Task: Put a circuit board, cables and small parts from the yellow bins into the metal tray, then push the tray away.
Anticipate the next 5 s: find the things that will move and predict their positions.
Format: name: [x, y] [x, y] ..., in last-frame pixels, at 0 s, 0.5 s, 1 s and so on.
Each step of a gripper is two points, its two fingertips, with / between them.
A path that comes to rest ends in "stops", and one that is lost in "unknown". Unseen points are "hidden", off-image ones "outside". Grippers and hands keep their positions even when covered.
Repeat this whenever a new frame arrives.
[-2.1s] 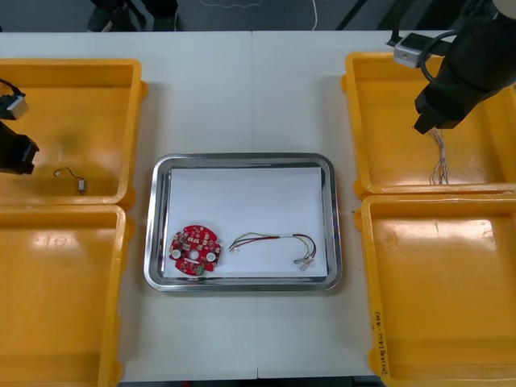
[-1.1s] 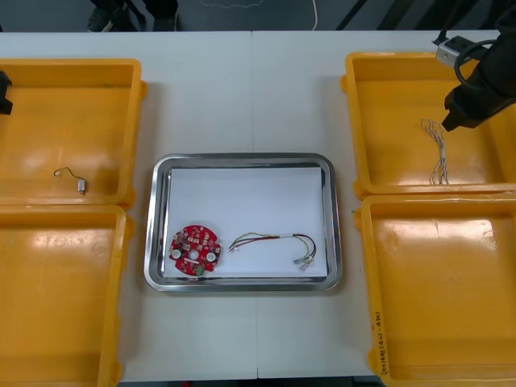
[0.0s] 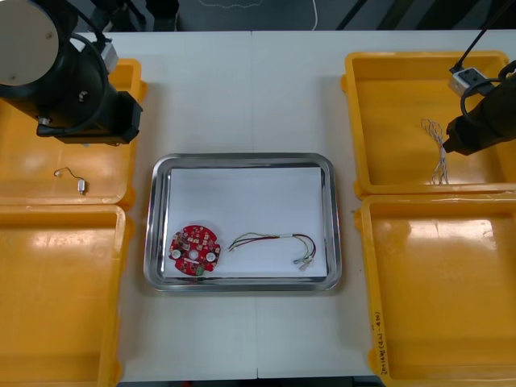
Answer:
small silver part with short wire: [80, 139] [123, 160] [165, 181] hidden hidden hidden hidden [182, 198] stops
bundled black-and-white cable: [438, 152] [438, 152] [438, 152] [438, 152] [438, 152] [438, 152] [438, 152] [438, 152] [438, 152] [438, 152] [431, 139]
robot's left gripper: [130, 142]/[123, 142] [174, 160]/[167, 159] [183, 183]/[177, 182] [195, 182]/[189, 181] [195, 195]/[189, 195] [199, 199]/[191, 199] [206, 199]/[182, 198] [200, 171]/[172, 169] [170, 149]/[141, 149] [119, 131]/[90, 132] [72, 136]/[43, 133]
robot's right gripper: [443, 150]/[465, 141] [443, 150]/[466, 143] [439, 155]/[462, 149] [435, 165]/[458, 161] [432, 160]/[456, 157] [429, 158]/[453, 155] [425, 159]/[448, 156] [425, 161]/[449, 158] [431, 160]/[443, 159] [436, 161]/[436, 161] [432, 143]/[433, 143]

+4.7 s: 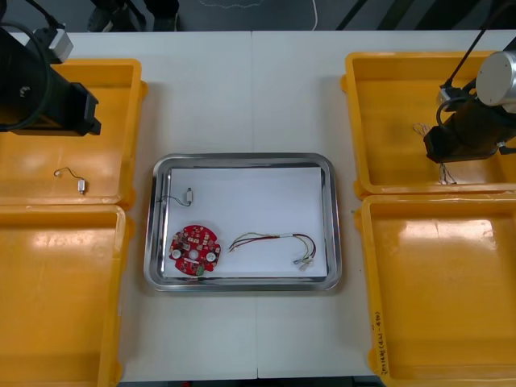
small silver part with short wire: [75, 181] [75, 181] [75, 181] [75, 181] [75, 181] [75, 181] [75, 181] [75, 181] [68, 173] [61, 165] [54, 157]
bundled black-and-white cable: [437, 152] [429, 133] [406, 119] [374, 120] [325, 139] [284, 165] [265, 183] [259, 197] [259, 199] stops
robot's left gripper: [99, 131]/[69, 130] [67, 141]/[38, 139] [67, 161]/[38, 160] [82, 169]/[55, 168] [90, 177]/[65, 177] [89, 182]/[64, 182] [96, 184]/[71, 184] [102, 187]/[78, 188] [96, 184]/[85, 185] [92, 183]/[86, 183] [74, 160]/[67, 161]
robot's right gripper: [435, 160]/[435, 160] [430, 138]/[430, 138] [412, 126]/[412, 126] [383, 126]/[383, 126] [332, 142]/[332, 141] [292, 164]/[293, 163] [269, 182]/[269, 182] [262, 196]/[263, 195] [260, 201]/[261, 195] [260, 209]/[263, 185] [275, 198]/[280, 175]

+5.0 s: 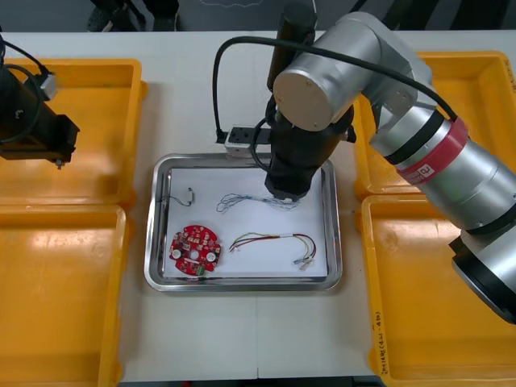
small silver part with short wire: [53, 156] [71, 151] [89, 145] [117, 148] [156, 163] [176, 177] [185, 190] hidden [197, 191] stops
robot's left gripper: [72, 160]/[66, 160] [60, 131]/[53, 131] [83, 131]/[76, 130] [134, 148]/[127, 148] [174, 165]/[168, 165] [193, 182]/[187, 182] [198, 192]/[191, 191] [210, 192]/[204, 192] [212, 194]/[205, 194] [219, 194]/[194, 194] [214, 180]/[186, 179]
robot's right gripper: [276, 197]/[281, 174] [303, 179]/[309, 155] [334, 164]/[341, 140] [369, 152]/[378, 129] [416, 164]/[428, 142] [441, 176]/[458, 157] [456, 203]/[479, 191] [461, 229]/[487, 222] [466, 242]/[495, 239] stops

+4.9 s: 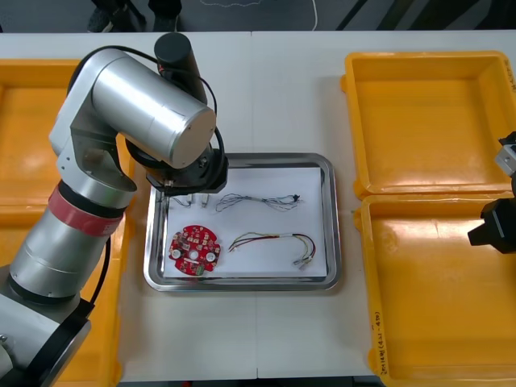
robot's left gripper: [215, 187]/[188, 186] [192, 154]/[164, 153] [130, 132]/[99, 134] [70, 143]/[40, 141] [25, 177]/outside [9, 212]/outside [4, 246]/outside stops
robot's right gripper: [466, 242]/[495, 240] [466, 242]/[495, 240] [466, 242]/[495, 240] [466, 242]/[495, 240] [467, 241]/[496, 240] [461, 242]/[490, 238] [415, 246]/[439, 234] [367, 252]/[386, 230] [315, 265]/[327, 237] [288, 264]/[293, 235] [262, 281]/[263, 251]

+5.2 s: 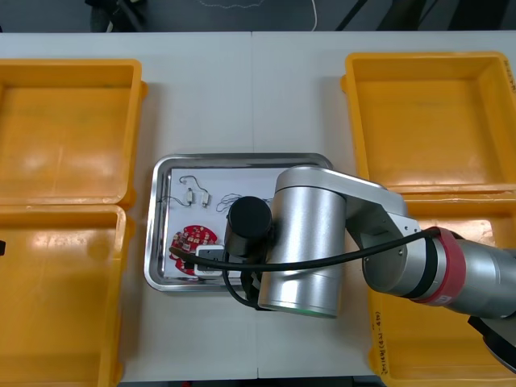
small silver part with short wire: [182, 198] [182, 198] [182, 198] [181, 196] [180, 193] [178, 185] [180, 163] hidden hidden hidden hidden
small silver part with short wire: [199, 193] [199, 193] [199, 193] [198, 190] [197, 187] [194, 179] [196, 157] hidden hidden hidden hidden
bundled black-and-white cable: [258, 202] [258, 202] [258, 202] [257, 199] [256, 196] [253, 185] [253, 162] hidden hidden hidden hidden
metal tray lined with white paper: [243, 222] [243, 222] [243, 222] [242, 219] [241, 216] [237, 204] [238, 179] [242, 153] [248, 130] [251, 109] [250, 96]
round red circuit board: [195, 250] [195, 250] [195, 250] [194, 247] [194, 245] [192, 234] [194, 208] [199, 179] [203, 152] [207, 129] [206, 117]
multicoloured cable with white connectors: hidden hidden [278, 245] [277, 242] [276, 239] [274, 227] [274, 199] [278, 172] [282, 151] [286, 130] [283, 117]
robot's right gripper: [259, 288]/[259, 258] [252, 293]/[251, 264] [249, 295]/[248, 267] [249, 291]/[248, 268] [248, 284]/[248, 276] [247, 276]/[247, 269] [249, 243]/[248, 237] [259, 208]/[259, 202] [261, 179]/[261, 173] [259, 161]/[260, 155] [258, 144]/[258, 139]

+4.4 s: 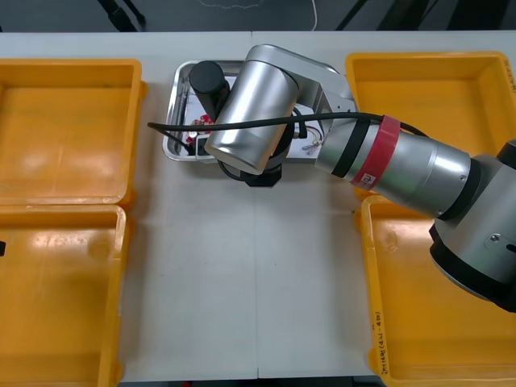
metal tray lined with white paper: [252, 111] [250, 99] [249, 86] stops
round red circuit board: [207, 131] [207, 119] [206, 107] [206, 101] [208, 106] stops
multicoloured cable with white connectors: [286, 133] [284, 119] [281, 106] stops
robot's right gripper: [260, 164]/[260, 158] [258, 148]/[258, 142] [254, 130]/[254, 124] [255, 124]/[255, 119] [255, 134]/[255, 111] [261, 139]/[258, 114] [261, 141]/[261, 113] [296, 162]/[303, 133] [351, 191]/[364, 164] [420, 220]/[437, 196] [462, 236]/[487, 221]

